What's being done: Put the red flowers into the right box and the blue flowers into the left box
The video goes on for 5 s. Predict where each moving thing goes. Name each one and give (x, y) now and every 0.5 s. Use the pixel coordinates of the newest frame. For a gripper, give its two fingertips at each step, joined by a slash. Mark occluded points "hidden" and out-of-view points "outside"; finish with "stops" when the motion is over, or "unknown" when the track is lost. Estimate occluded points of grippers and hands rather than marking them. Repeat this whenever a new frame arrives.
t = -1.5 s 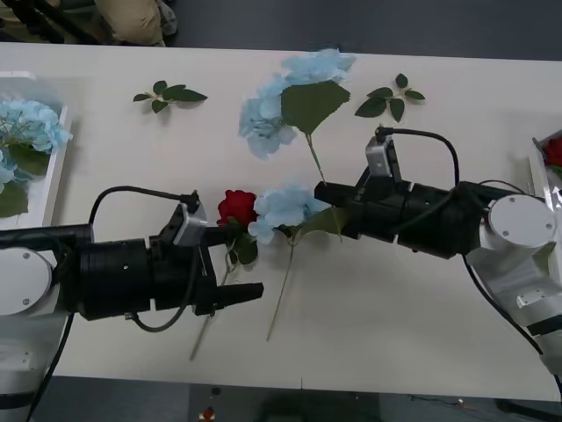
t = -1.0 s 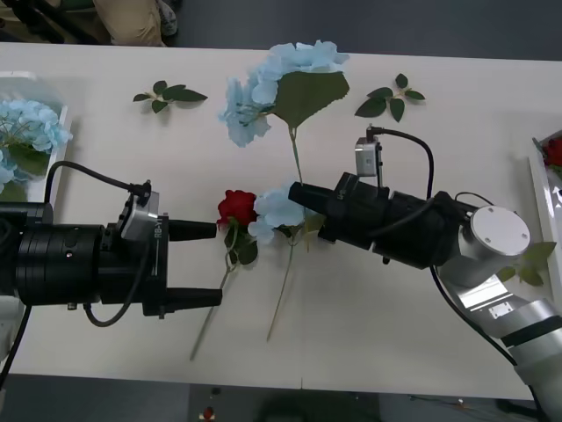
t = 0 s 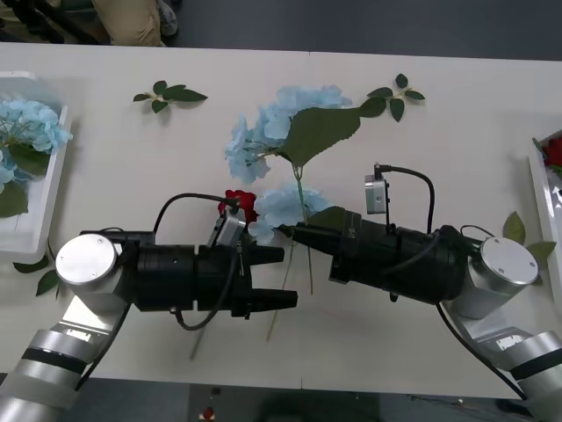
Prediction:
blue hydrangea flower: (292, 143) (290, 141) (289, 139) (288, 137) (182, 111) (71, 58) (35, 91) (18, 148) (16, 171) (18, 178) (18, 178)
robot's left gripper: (295, 297)/(284, 257) (344, 285)/(330, 259) (338, 271)/(338, 270) (338, 265)/(338, 265) (248, 232)/(248, 231) (76, 183)/(76, 183) outside outside outside outside outside
robot's right gripper: (292, 229)/(292, 229) (293, 229)/(293, 229) (293, 229)/(293, 229) (292, 228)/(299, 216) (290, 230)/(304, 205) (317, 280)/(323, 245) (312, 239)/(335, 219) (313, 245)/(344, 228) (316, 255)/(339, 223) (322, 250)/(337, 208) (323, 251)/(338, 208)

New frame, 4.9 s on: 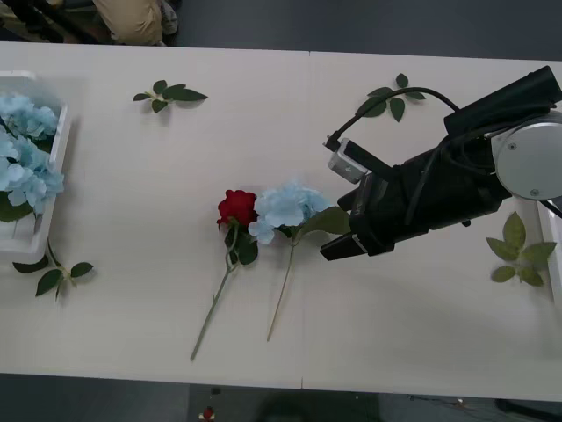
red rose: (233, 244) (233, 244) (233, 244) (233, 244) (233, 244) (233, 244) (243, 251) (239, 238) (247, 174) (343, 101) (378, 85)
blue hydrangea flower: (295, 227) (295, 227) (295, 227) (295, 227) (295, 227) (295, 227) (308, 230) (321, 231) (310, 226) stops
robot's left gripper: outside (3, 202)/outside (185, 261)/(170, 213) (218, 304)/(202, 258) (228, 325)/(209, 282) (236, 316)/(215, 275) (227, 292)/(222, 279) (209, 276)/(209, 275) (206, 225)/(206, 224) (342, 170)/(342, 169) (394, 152)/(394, 152)
robot's right gripper: (323, 250)/(338, 208) (324, 252)/(336, 207) (320, 261)/(328, 213) (347, 256)/(343, 205) (352, 253)/(346, 201) (350, 249)/(345, 197) (349, 249)/(344, 197) (349, 249)/(344, 197) (347, 247)/(342, 195) (354, 242)/(351, 196) (411, 242)/(401, 214)

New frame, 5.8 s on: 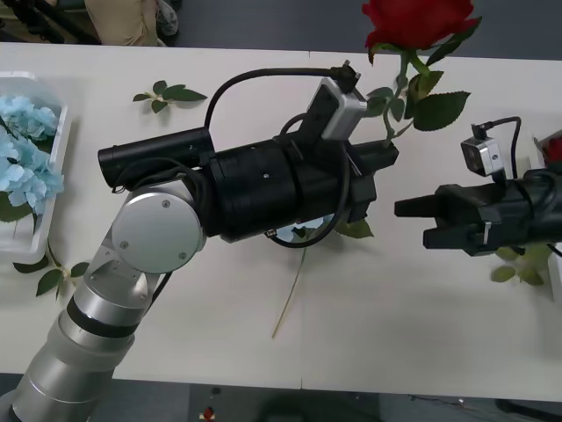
red rose: (409, 84) (410, 83) (410, 82) (409, 79) (410, 76) (413, 72) (416, 68) (472, 72) (551, 89) hidden hidden
robot's left gripper: (394, 150)/(393, 149) (393, 147)/(393, 147) (393, 145)/(392, 144) (393, 144)/(392, 143) (390, 142)/(389, 140) (411, 168)/(371, 117) (386, 189)/(349, 134) (258, 282)/(242, 223) (261, 316)/(246, 268) (287, 297)/(271, 253) (300, 315)/(284, 272)
robot's right gripper: (423, 237)/(396, 211) (375, 240)/(353, 213) (343, 228)/(326, 203) (332, 209)/(323, 193) (327, 202)/(327, 201) (325, 196)/(325, 195) (337, 196)/(337, 195) (470, 213)/(469, 212) outside outside outside

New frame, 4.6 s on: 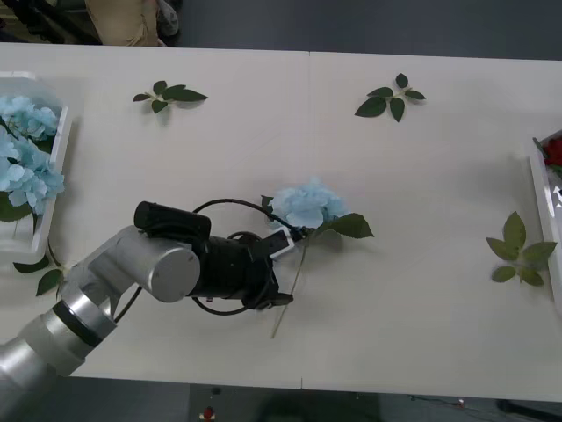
blue hydrangea flower: (310, 226) (310, 226) (310, 227) (310, 228) (276, 210) (234, 186) (209, 172) hidden hidden hidden hidden
light green leaf sprig: (520, 252) (520, 252) (512, 244) (505, 236) stops
robot's left gripper: (290, 296)/(274, 252) (303, 314)/(286, 272) (318, 317)/(299, 274) (309, 304)/(301, 285) (302, 292)/(302, 292) (255, 260)/(255, 259) outside outside outside outside outside
robot's right gripper: outside outside outside outside outside (493, 264)/(488, 227) (414, 264)/(405, 221) (394, 263)/(383, 216) (360, 271)/(351, 222) (356, 266)/(349, 217) (356, 266)/(349, 217)

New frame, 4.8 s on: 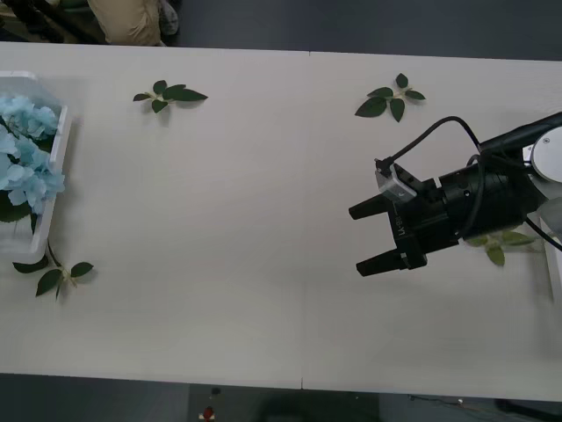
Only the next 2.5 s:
robot's left gripper: outside (90, 219)/(72, 173) (224, 253)/(207, 210) (253, 280)/(244, 240) (274, 269)/(268, 224) (268, 271)/(263, 218)
robot's right gripper: (356, 266)/(349, 217) (357, 269)/(349, 220) (346, 276)/(337, 226) (336, 277)/(328, 227) stops

